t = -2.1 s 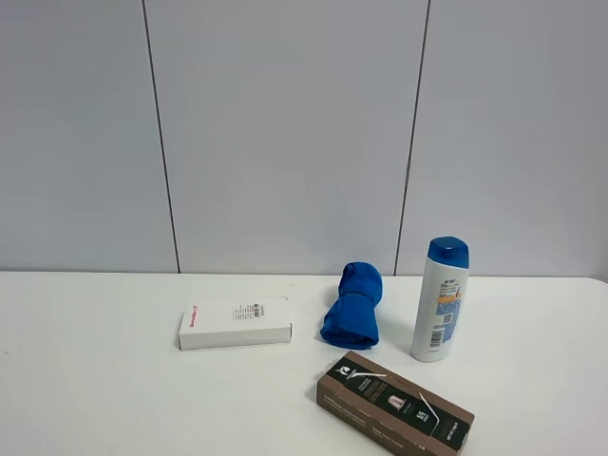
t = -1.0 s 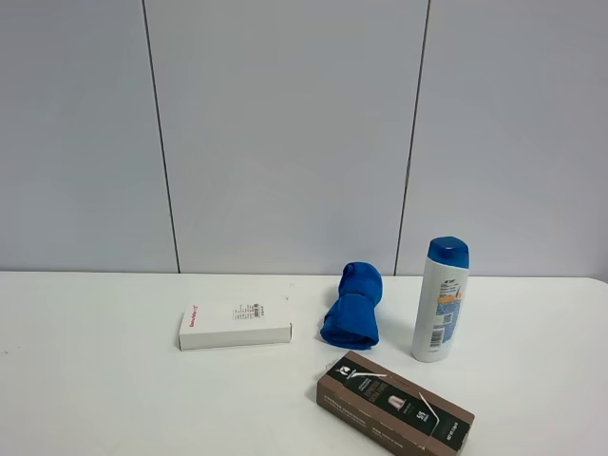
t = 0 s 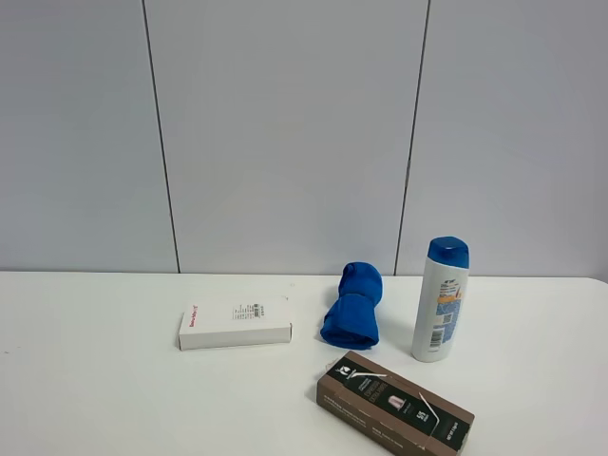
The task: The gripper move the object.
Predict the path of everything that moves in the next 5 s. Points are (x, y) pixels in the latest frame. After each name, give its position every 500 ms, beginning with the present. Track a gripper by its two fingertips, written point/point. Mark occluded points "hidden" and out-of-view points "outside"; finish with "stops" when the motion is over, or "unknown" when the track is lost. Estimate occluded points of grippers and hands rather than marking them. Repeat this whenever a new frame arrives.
black robot gripper: outside outside outside (474, 132)/(554, 132) (464, 185)/(543, 174) (459, 250)/(521, 221) (486, 295)/(550, 257) (467, 310)/(519, 274) (449, 321)/(498, 286) (432, 322)/(480, 289) (414, 313)/(462, 285)

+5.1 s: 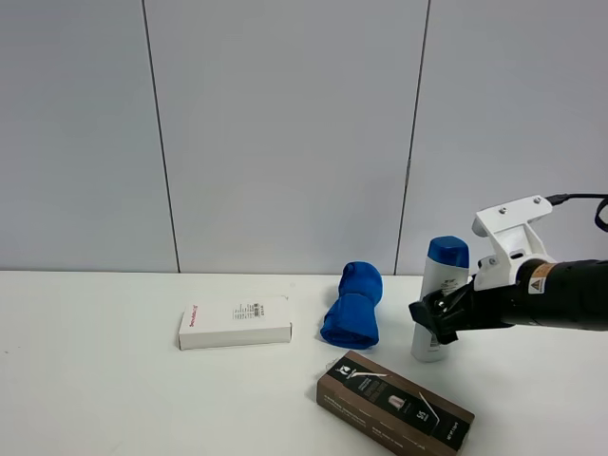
white shampoo bottle with blue cap: (441, 299) (441, 299) (441, 299) (439, 299) (437, 299) (432, 291) (413, 217) (331, 124) (247, 116) (215, 187) (218, 222)
black robot gripper: (411, 312)/(459, 284) (397, 310)/(447, 285) (392, 305)/(444, 282) (397, 301)/(442, 283) (405, 296)/(438, 285) (399, 289)/(433, 277) (376, 217)/(414, 205) (292, 124)/(325, 106) (210, 116)/(234, 93) (183, 192)/(200, 171) (189, 231)/(209, 213)

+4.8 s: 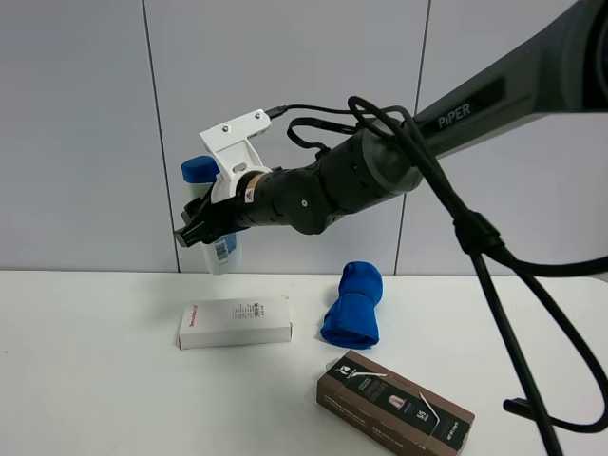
white shampoo bottle with blue cap: (212, 215) (225, 231) (236, 247) (242, 246) (243, 252) stops
black robot gripper: (182, 224)/(199, 205) (196, 239)/(220, 221) (208, 253)/(237, 236) (214, 251)/(244, 236) (217, 257)/(246, 242) (213, 252)/(251, 237) (209, 246)/(256, 231) (212, 205)/(259, 193) (218, 141)/(260, 133) (230, 80)/(266, 77) (363, 85)/(411, 89)

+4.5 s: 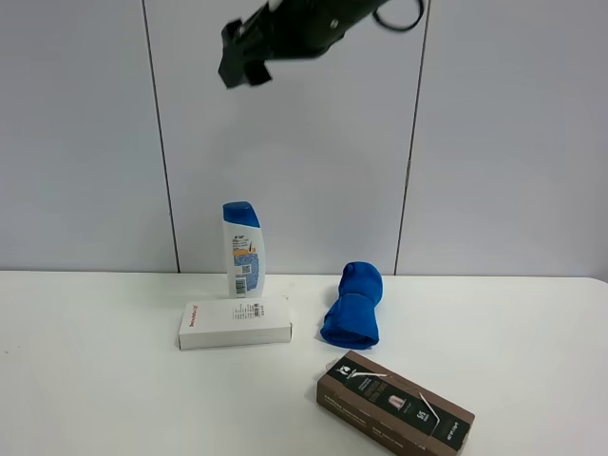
black robot gripper: (224, 80)/(260, 76) (358, 85)/(405, 89) (492, 90)/(550, 101) outside outside outside outside outside outside outside outside

